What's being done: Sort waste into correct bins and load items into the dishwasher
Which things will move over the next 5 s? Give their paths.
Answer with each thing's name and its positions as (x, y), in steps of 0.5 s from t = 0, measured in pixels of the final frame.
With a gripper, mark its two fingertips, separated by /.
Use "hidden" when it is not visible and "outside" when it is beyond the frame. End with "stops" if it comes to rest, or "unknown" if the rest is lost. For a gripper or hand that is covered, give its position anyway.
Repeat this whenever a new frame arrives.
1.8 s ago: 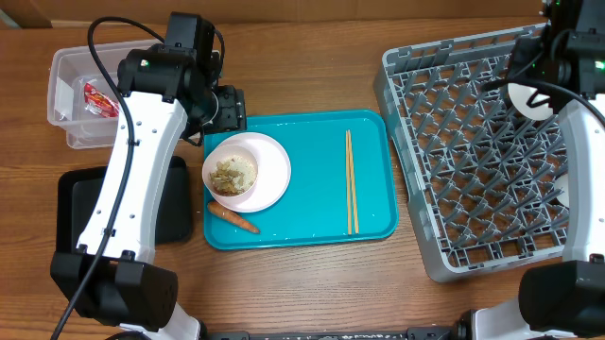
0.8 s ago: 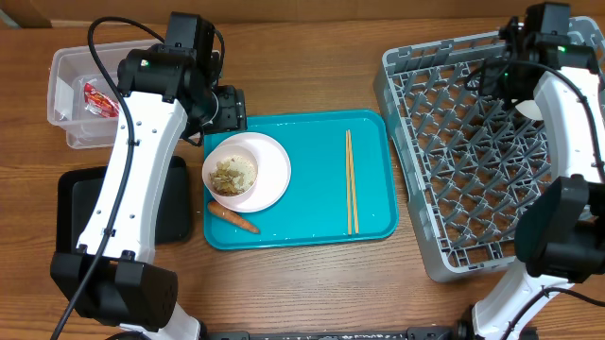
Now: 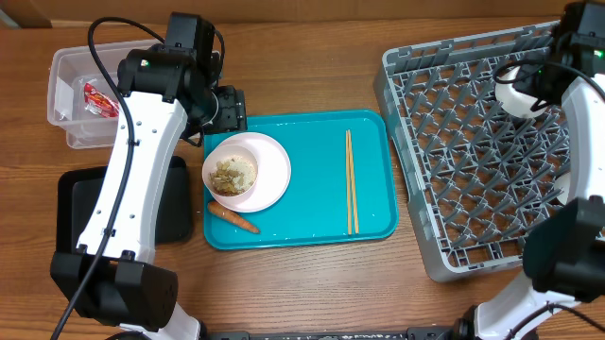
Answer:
wooden chopstick: (353, 181) (353, 181) (353, 181) (353, 181) (354, 181) (357, 181) (359, 180) (367, 156) (388, 127) (425, 140) hidden
robot's right gripper: (521, 80)/(540, 85) (416, 114)/(445, 114) (356, 174)/(381, 170) (350, 203)/(368, 199) (356, 202)/(371, 199) (357, 202)/(371, 199) (365, 201)/(366, 201) (367, 202)/(368, 202) (408, 142)/(408, 142) (431, 166)/(432, 166) (408, 144)/(432, 139)

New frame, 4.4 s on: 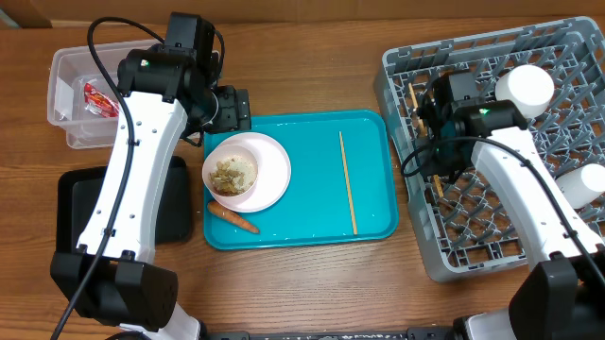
wooden chopstick: (348, 182) (348, 182) (348, 182) (349, 182) (360, 168) (382, 132) (418, 124) hidden hidden hidden hidden
robot's left gripper: (201, 128)/(246, 121) (201, 128)/(246, 121) (201, 128)/(246, 121) (201, 129)/(246, 122) (201, 129)/(246, 122) (201, 129)/(246, 122) (201, 129)/(246, 122) (200, 129)/(246, 122) (212, 132)/(256, 126) (241, 163)/(280, 155) (255, 170)/(282, 163)
robot's right gripper: (432, 163)/(432, 163) (418, 159)/(441, 154) (358, 155)/(380, 147) (343, 192)/(361, 187) (355, 191)/(355, 191) (376, 153)/(376, 153) (428, 154)/(428, 154) (412, 154)/(453, 144) (392, 126)/(432, 119) (377, 151)/(414, 144) (378, 153)/(415, 146)

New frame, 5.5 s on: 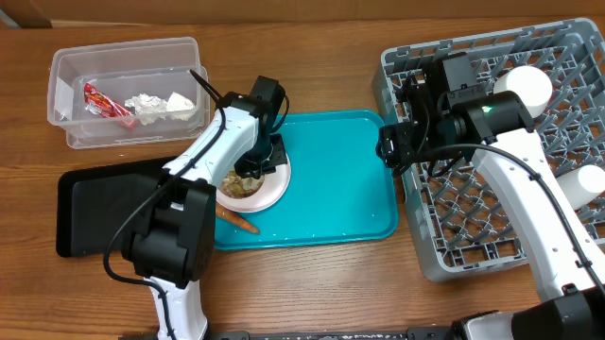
small pink bowl: (239, 173) (228, 177) (197, 169) (174, 179) (161, 180) (149, 179) (147, 173) (145, 170) (153, 167) (217, 160) (303, 148)
rice and peanut shell scraps: (241, 178) (230, 182) (198, 175) (170, 184) (155, 199) (148, 207) (146, 212) (147, 211) stops
robot's left gripper: (265, 173)/(266, 173) (254, 176)/(255, 176) (224, 162)/(224, 162) (189, 164)/(189, 164) (166, 167)/(166, 167) (147, 163)/(147, 163) (142, 155)/(142, 155) (139, 154)/(139, 154) (141, 157)/(141, 157) (231, 144)/(231, 144) (331, 153)/(331, 153)
robot's right gripper: (379, 153)/(416, 146) (380, 153)/(417, 146) (385, 153)/(422, 147) (385, 154)/(423, 148) (386, 156)/(424, 150) (388, 158)/(426, 152) (389, 159)/(426, 153) (389, 159)/(427, 153) (389, 159)/(427, 154) (389, 156)/(426, 150) (389, 154)/(426, 148)

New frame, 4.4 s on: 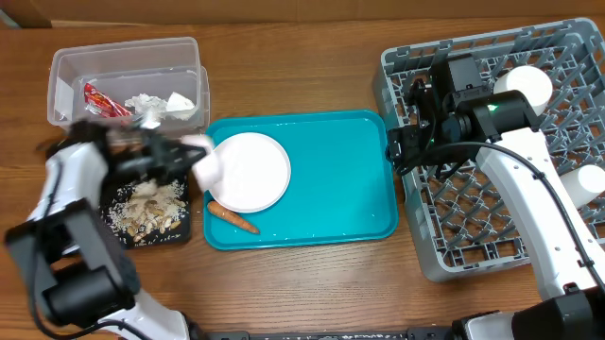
small pink bowl: (200, 162) (286, 151) (329, 151) (339, 151) (344, 152) (342, 148) (337, 149) (347, 139) hidden hidden (519, 86)
robot's left gripper: (208, 150)/(208, 150) (318, 147)/(318, 147) (338, 158)/(343, 160) (321, 160)/(338, 167) (213, 130)/(245, 127) (169, 140)/(202, 128) stops
robot's right gripper: (389, 157)/(426, 151) (389, 155)/(426, 148) (389, 155)/(426, 148) (388, 151)/(425, 145) (358, 117)/(393, 109) (345, 148)/(374, 145) (358, 160)/(367, 159) (377, 135)/(377, 135) (541, 66)/(541, 66) (548, 86)/(548, 86) (530, 99)/(530, 99)

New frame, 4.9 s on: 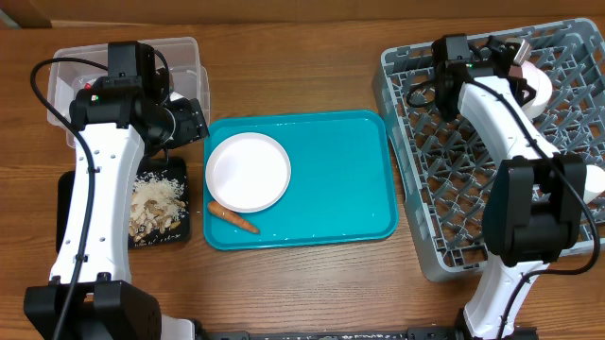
small pink bowl: (523, 83) (502, 99) (480, 115) (471, 125) stops
pale pink plate: (248, 172) (248, 172) (248, 172) (248, 172) (248, 172) (251, 173) (269, 168) (333, 127) (446, 62) (490, 55) (460, 76)
robot's right gripper: (532, 98)/(532, 98) (515, 99)/(515, 99) (458, 118)/(499, 118) (422, 104)/(474, 106) (319, 143)/(354, 135) (287, 175)/(311, 170) (310, 176)/(312, 175) (374, 122)/(374, 122) (501, 72)/(501, 72) (515, 74)/(515, 74) (483, 96)/(483, 96)

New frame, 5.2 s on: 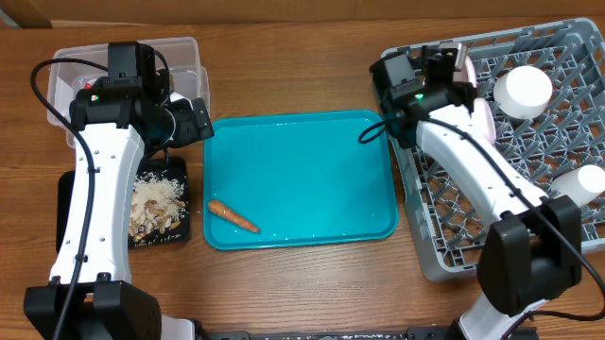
pale pink plate: (448, 85) (446, 84) (444, 82) (438, 82) (426, 85) (413, 88) stops
robot's left gripper: (165, 143)/(209, 127) (165, 143)/(209, 127) (165, 144)/(209, 128) (165, 144)/(209, 128) (165, 145)/(209, 129) (164, 146)/(211, 129) (173, 162)/(218, 142) (213, 221)/(254, 198) (221, 228)/(254, 198) (221, 228)/(245, 205) (223, 223)/(241, 206)
robot's right gripper: (471, 96)/(471, 96) (418, 106)/(452, 104) (475, 80)/(475, 80) (508, 66)/(508, 66) (441, 87)/(441, 87) (450, 97)/(463, 98) (404, 118)/(422, 115) (374, 160)/(396, 153) stops

